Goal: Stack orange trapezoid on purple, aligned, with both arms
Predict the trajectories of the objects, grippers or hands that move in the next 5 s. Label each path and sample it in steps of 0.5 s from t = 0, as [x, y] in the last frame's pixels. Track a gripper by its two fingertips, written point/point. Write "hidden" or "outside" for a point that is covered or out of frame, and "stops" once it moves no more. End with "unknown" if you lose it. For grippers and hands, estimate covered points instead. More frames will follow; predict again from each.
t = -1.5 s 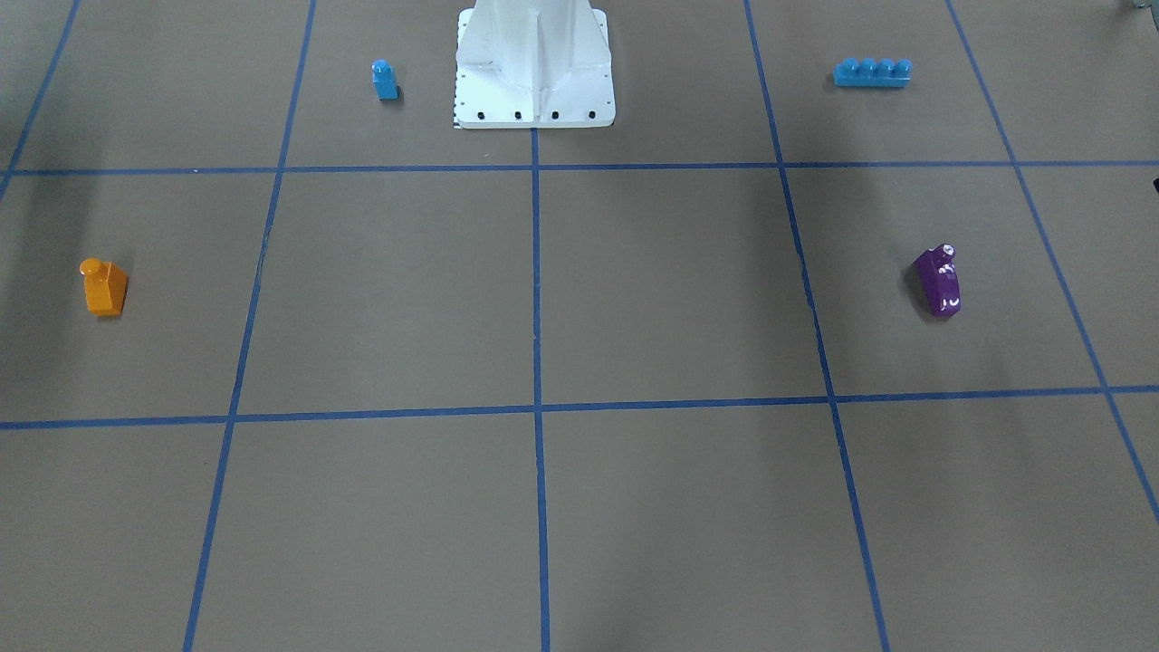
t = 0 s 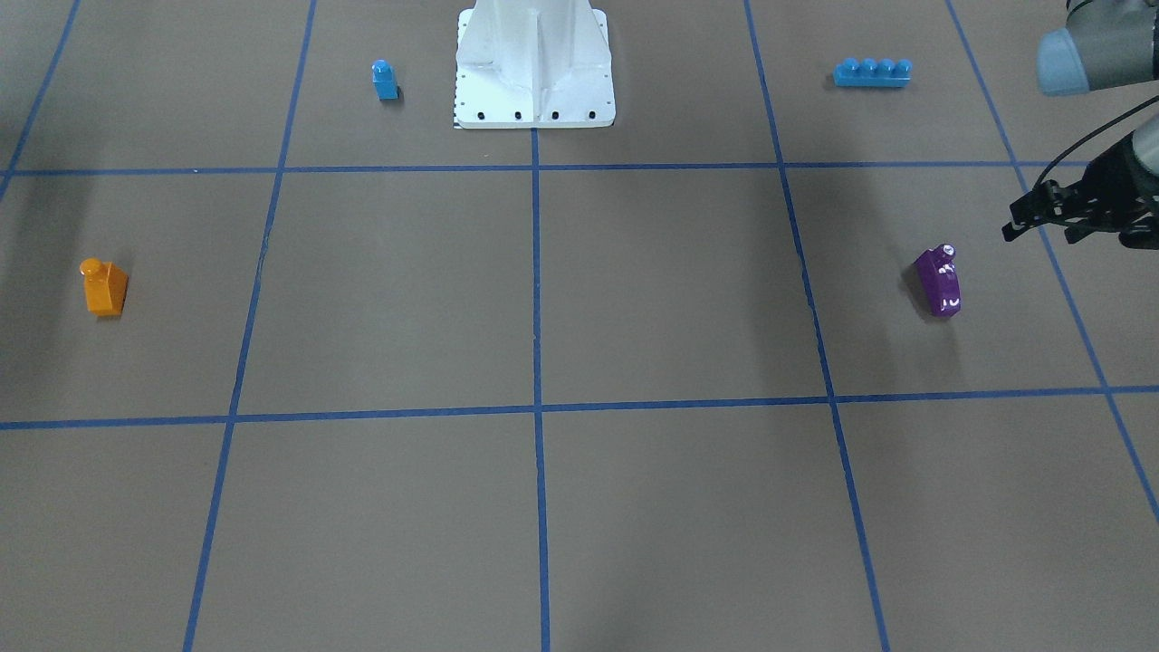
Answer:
purple trapezoid block: [938, 283] [938, 283] [938, 283] [906, 280] [845, 275] [723, 254] [622, 245] [586, 262] [550, 279] [531, 289] [532, 292]
robot's left gripper: [1067, 239]/[1007, 237] [1000, 263]/[943, 264] [974, 273]/[917, 274] [944, 276]/[923, 276] [888, 272]/[866, 269] [720, 244]/[696, 240] [608, 231]/[585, 228] [550, 260]/[526, 259] [541, 280]/[519, 280] stops

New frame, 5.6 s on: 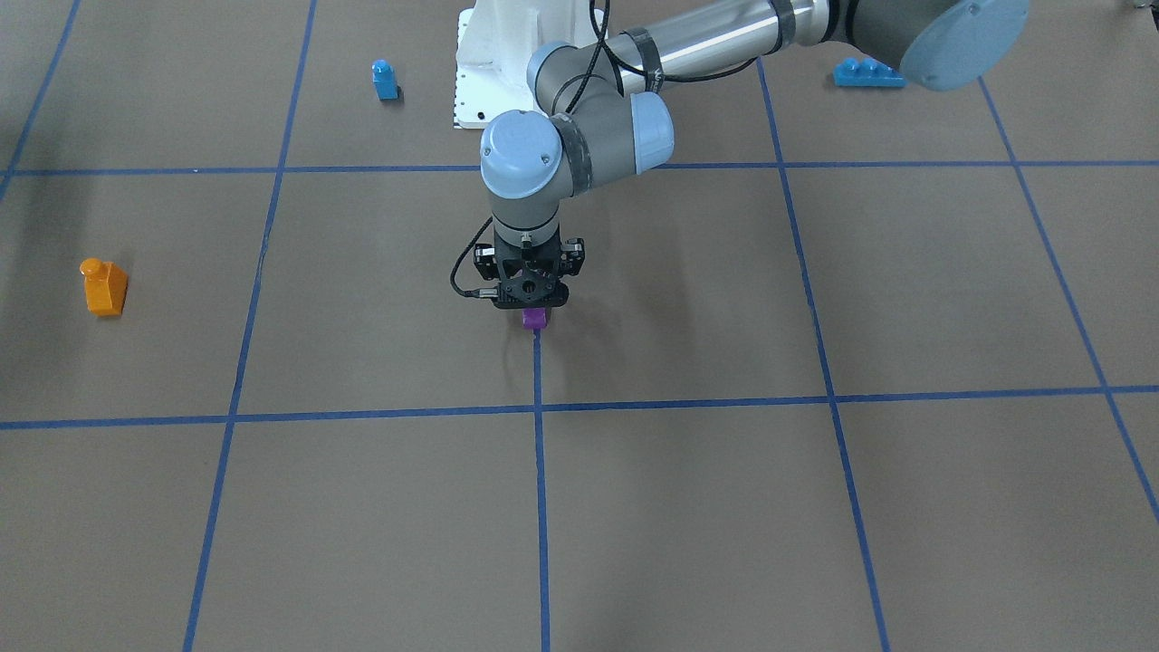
orange trapezoid block: [105, 288] [105, 288] [105, 288] [105, 288] [104, 287] [102, 285] [129, 284] [258, 283] [386, 283] [451, 278] [493, 272]
robot's left gripper: [553, 284]/[514, 285] [557, 278]/[494, 281] [560, 260]/[493, 263] [562, 259]/[494, 262] [560, 258]/[493, 261] [560, 257]/[493, 261] [560, 257]/[493, 261] [585, 258]/[518, 261] [692, 260]/[625, 257] [824, 255]/[757, 249] [865, 252]/[797, 247]
robot's right gripper: outside outside [46, 285]/outside [115, 283]/[49, 289] [135, 280]/[74, 286] [130, 282]/[82, 287] [123, 280]/[99, 282] [196, 288]/[172, 292] [383, 285]/[359, 289] [540, 264]/[516, 267] [559, 257]/[535, 260]

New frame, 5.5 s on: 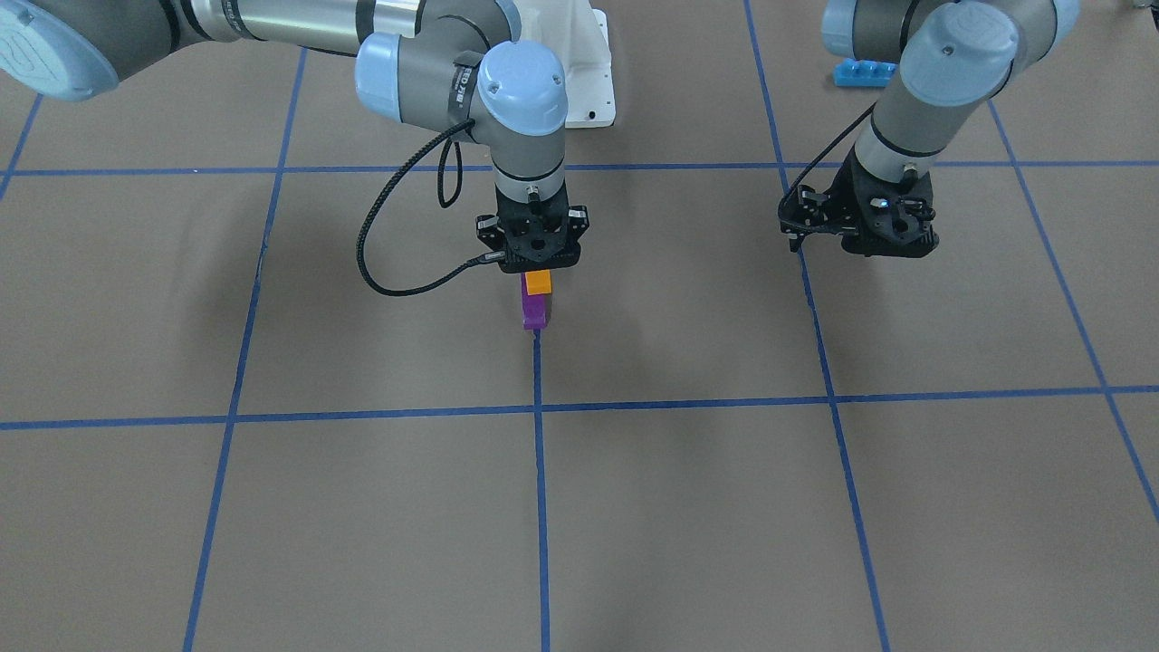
robot's left gripper: [865, 251]/[797, 246] [864, 252]/[796, 247] [863, 251]/[795, 247] [863, 251]/[794, 247] [862, 251]/[794, 246] [861, 251]/[793, 246] [861, 251]/[792, 246] [859, 251]/[791, 246] [858, 251]/[791, 246] [882, 252]/[812, 244] [1056, 256]/[981, 239]
robot's right gripper: [550, 266]/[526, 268] [540, 269]/[517, 272] [540, 270]/[516, 272] [543, 278]/[520, 280] [546, 281]/[523, 283] [545, 281]/[522, 284] [543, 282]/[520, 284] [540, 284]/[516, 286] [563, 275]/[498, 279] [448, 268]/[377, 271] [187, 287]/[110, 290]

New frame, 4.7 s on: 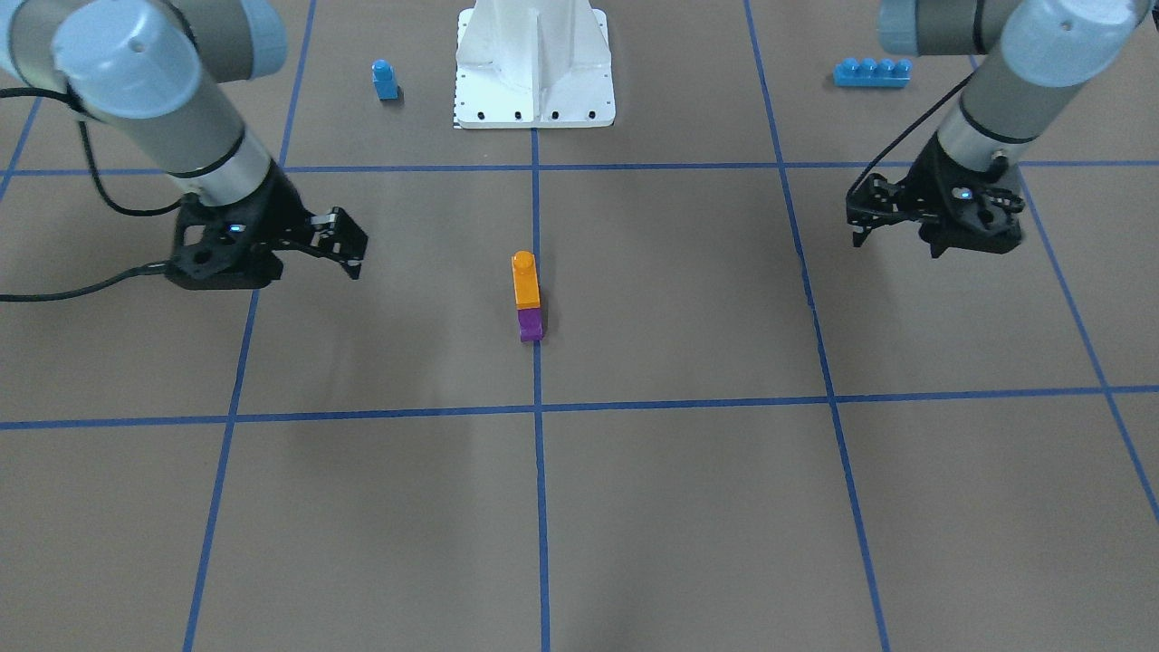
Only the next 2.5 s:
robot's left gripper: [929, 252]/[857, 242] [1129, 263]/[1053, 242] outside outside stops
robot's right gripper: [362, 276]/[290, 277] [79, 284]/outside outside outside outside outside

